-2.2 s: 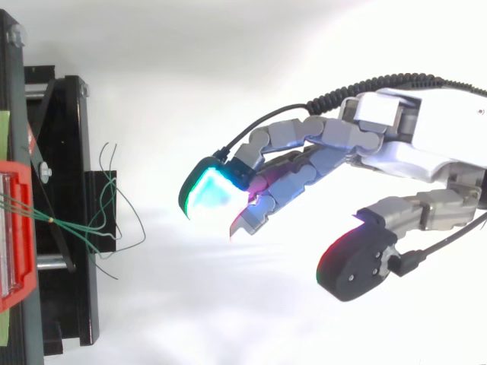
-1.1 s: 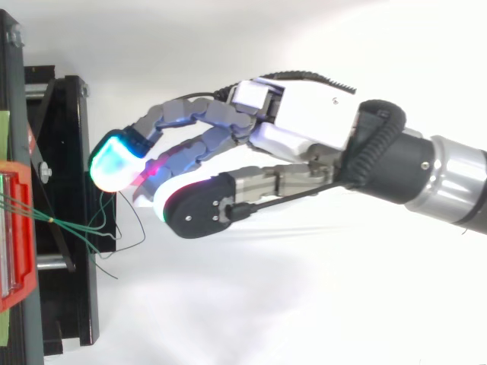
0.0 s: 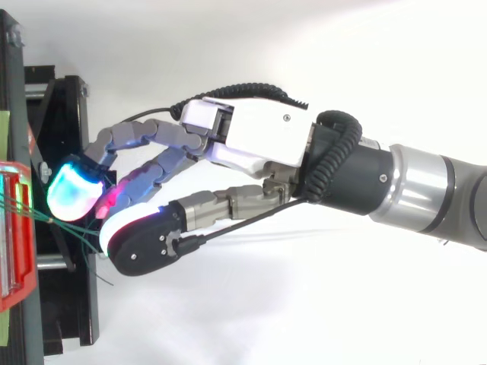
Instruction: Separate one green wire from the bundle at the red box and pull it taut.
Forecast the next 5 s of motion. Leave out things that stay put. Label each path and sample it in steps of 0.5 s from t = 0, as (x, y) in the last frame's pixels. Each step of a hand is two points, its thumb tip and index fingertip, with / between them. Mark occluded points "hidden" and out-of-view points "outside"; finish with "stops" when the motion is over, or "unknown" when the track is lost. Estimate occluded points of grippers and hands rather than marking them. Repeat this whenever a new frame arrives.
green wire bundle: (78, 221) (78, 220) (78, 219) (78, 219) (78, 220) (77, 237) (76, 260) (76, 257) (78, 247) (79, 254) (83, 270)
single green wire: (93, 229) (93, 227) (94, 227) (94, 227) (93, 228) (92, 242) (91, 262) (91, 260) (92, 252) (92, 261) (94, 279)
white and gray robot hand: (103, 249)/(59, 218) (103, 238)/(62, 210) (104, 228)/(62, 201) (105, 224)/(60, 198) (104, 227)/(61, 202) (100, 245)/(57, 216) (100, 270)/(55, 239) (100, 267)/(56, 238) (102, 253)/(60, 227) (99, 262)/(58, 234) (91, 286)/(51, 255)

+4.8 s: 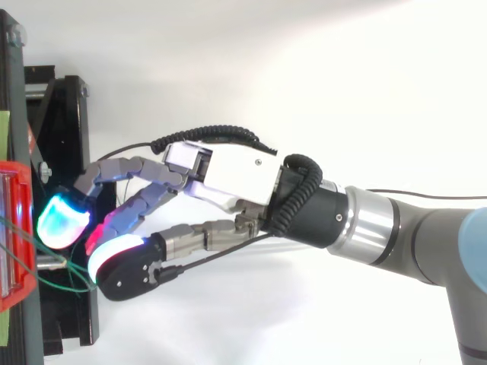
green wire bundle: (80, 263) (88, 279) (96, 287) (110, 281) (119, 276) (110, 269) (95, 274) (91, 292) (87, 299) (85, 300) (90, 308)
single green wire: (91, 272) (99, 290) (108, 297) (123, 292) (135, 289) (124, 283) (106, 290) (100, 304) (95, 309) (93, 310) (98, 318)
white and gray robot hand: (91, 278)/(50, 246) (91, 298)/(52, 269) (95, 310)/(62, 275) (111, 298)/(90, 268) (119, 293)/(108, 268) (117, 295)/(102, 270) (101, 327)/(75, 287) (88, 355)/(62, 317) (79, 361)/(54, 334) (71, 350)/(58, 345) (85, 362)/(55, 343)

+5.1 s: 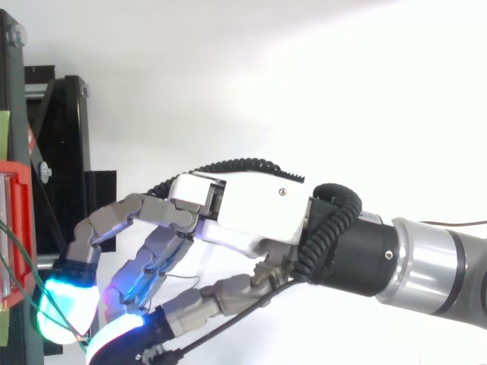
green wire bundle: (91, 310) (95, 299) (98, 287) (99, 278) (97, 272) (95, 267) (87, 269) (84, 278) (71, 274) (65, 273) (64, 274)
single green wire: (99, 319) (107, 309) (116, 299) (122, 294) (123, 297) (124, 299) (131, 306) (141, 297) (140, 294) stops
white and gray robot hand: (89, 363)/(55, 342) (99, 337)/(77, 327) (109, 309)/(99, 311) (116, 297)/(112, 303) (117, 309)/(113, 304) (119, 321)/(115, 306) (126, 337)/(114, 308) (131, 349)/(112, 306) (128, 338)/(110, 306) (124, 331)/(111, 307) (120, 326)/(114, 308)

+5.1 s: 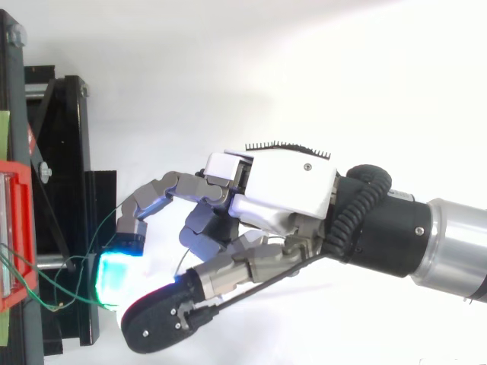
white and gray robot hand: (119, 325)/(115, 309) (121, 327)/(115, 308) (117, 318)/(117, 309) (116, 312)/(118, 310) (119, 319)/(118, 310) (119, 323)/(118, 311) (117, 317)/(119, 312) (115, 310)/(119, 312) (122, 328)/(117, 312) (125, 335)/(113, 313) (123, 329)/(110, 312)

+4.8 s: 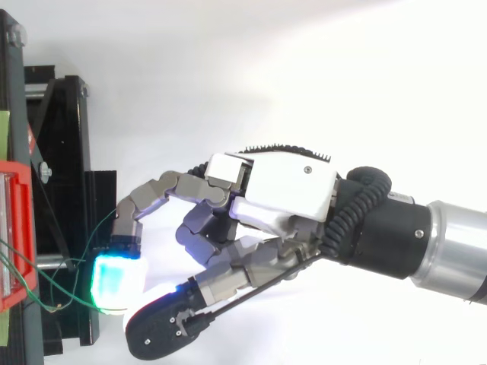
white and gray robot hand: (125, 333)/(111, 313) (120, 324)/(109, 310) (123, 332)/(111, 309) (123, 330)/(114, 309) (122, 328)/(116, 309) (121, 326)/(119, 309) (118, 320)/(122, 311) (117, 318)/(123, 312) (118, 321)/(123, 312) (119, 324)/(123, 313) (120, 325)/(123, 313)

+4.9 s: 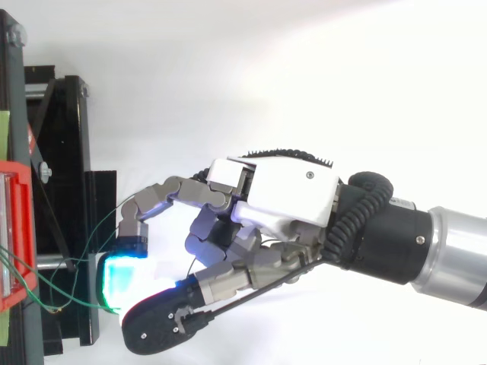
white and gray robot hand: (120, 326)/(123, 313) (119, 320)/(124, 313) (129, 337)/(119, 313) (131, 341)/(115, 313) (127, 333)/(116, 312) (124, 329)/(117, 311) (124, 333)/(119, 311) (132, 345)/(119, 311) (132, 339)/(119, 311) (123, 326)/(118, 311) (116, 314)/(119, 311)

